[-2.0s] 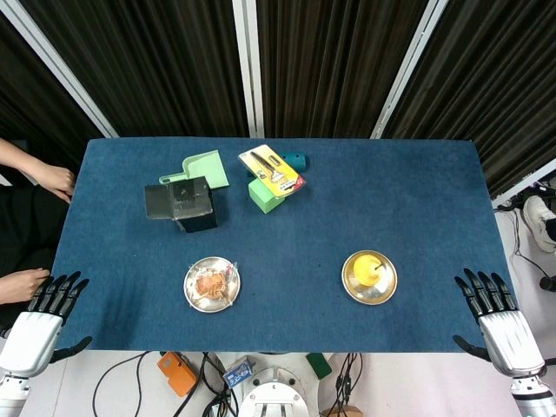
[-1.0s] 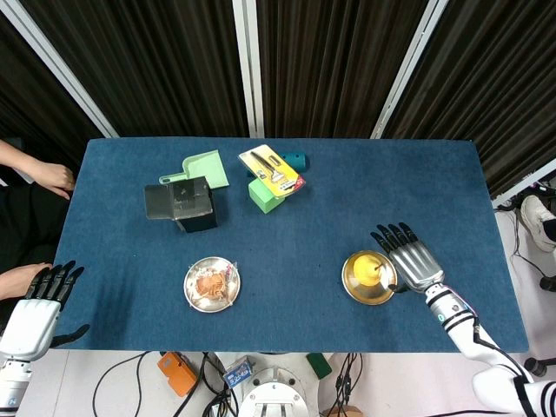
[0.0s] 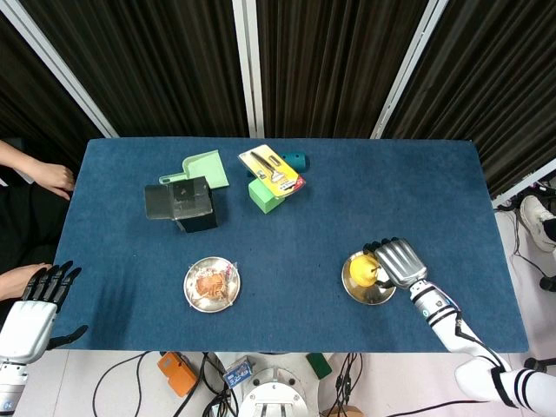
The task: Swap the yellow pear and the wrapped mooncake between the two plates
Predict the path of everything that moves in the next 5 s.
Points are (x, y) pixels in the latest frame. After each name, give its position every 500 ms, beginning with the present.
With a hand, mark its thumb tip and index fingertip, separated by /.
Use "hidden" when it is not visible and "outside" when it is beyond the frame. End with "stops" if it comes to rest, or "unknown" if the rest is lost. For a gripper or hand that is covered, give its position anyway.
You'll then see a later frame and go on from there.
yellow pear: (364, 270) (320, 248) (294, 244) (283, 243) stops
wrapped mooncake: (212, 285) (212, 285) (212, 285) (212, 285) (212, 285) (212, 285) (214, 286) (234, 290) (291, 306) (299, 306) (297, 305)
left robot hand: (87, 327)/(81, 268) (87, 325)/(81, 267) (88, 326)/(82, 267) (126, 339)/(131, 281) (184, 337)/(199, 282) (210, 317)/(226, 270) (214, 307)/(225, 270) (239, 305)/(247, 277) (293, 324)/(308, 293) (305, 324)/(325, 280) (291, 278)/(304, 231)
right robot hand: (376, 282)/(364, 250) (333, 261)/(319, 228) (309, 259)/(290, 216) (332, 268)/(313, 218) (408, 302)/(402, 245) (447, 323)/(449, 265) (449, 322)/(452, 264) (449, 321)/(451, 262) stops
person's right hand: (45, 263)/(52, 267) (45, 263)/(52, 267) (45, 263)/(52, 267) (34, 255)/(42, 258) outside outside outside outside outside outside outside

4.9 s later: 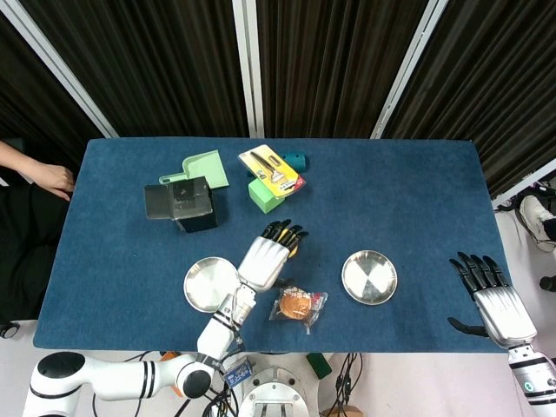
yellow pear: (283, 243) (283, 243) (282, 248) (267, 254) (211, 278) (212, 285) stops
wrapped mooncake: (297, 305) (297, 305) (297, 305) (297, 305) (297, 305) (297, 305) (297, 305) (297, 305) (291, 303) (296, 301) (363, 264)
left robot hand: (293, 281)/(308, 233) (282, 266)/(292, 222) (283, 265)/(290, 232) (269, 272)/(275, 237) (213, 296)/(219, 261) (206, 305)/(215, 268) (178, 312)/(189, 266) (146, 317)/(155, 264) (124, 317)/(126, 262) (120, 314)/(119, 258) (122, 314)/(122, 258)
right robot hand: (448, 319)/(450, 260) (448, 318)/(450, 259) (451, 319)/(453, 259) (449, 320)/(450, 260) (445, 321)/(445, 262) (437, 322)/(435, 263) (402, 322)/(389, 266) (352, 324)/(331, 271) (299, 328)/(272, 278) (303, 316)/(285, 283) (368, 281)/(355, 246)

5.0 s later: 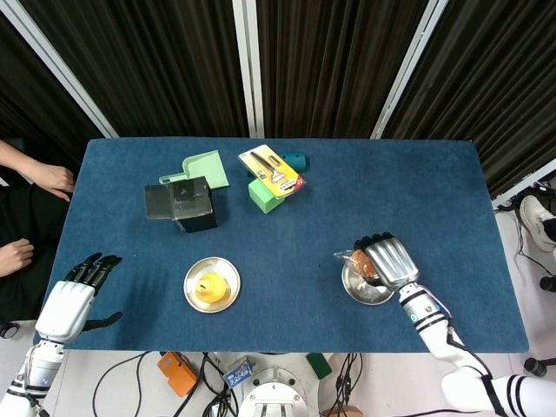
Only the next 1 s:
wrapped mooncake: (363, 264) (367, 272) (370, 275)
left robot hand: (122, 314)/(122, 258) (119, 314)/(117, 259) (95, 323)/(86, 264)
right robot hand: (368, 281)/(355, 246) (376, 295)/(357, 248) (420, 309)/(411, 253)

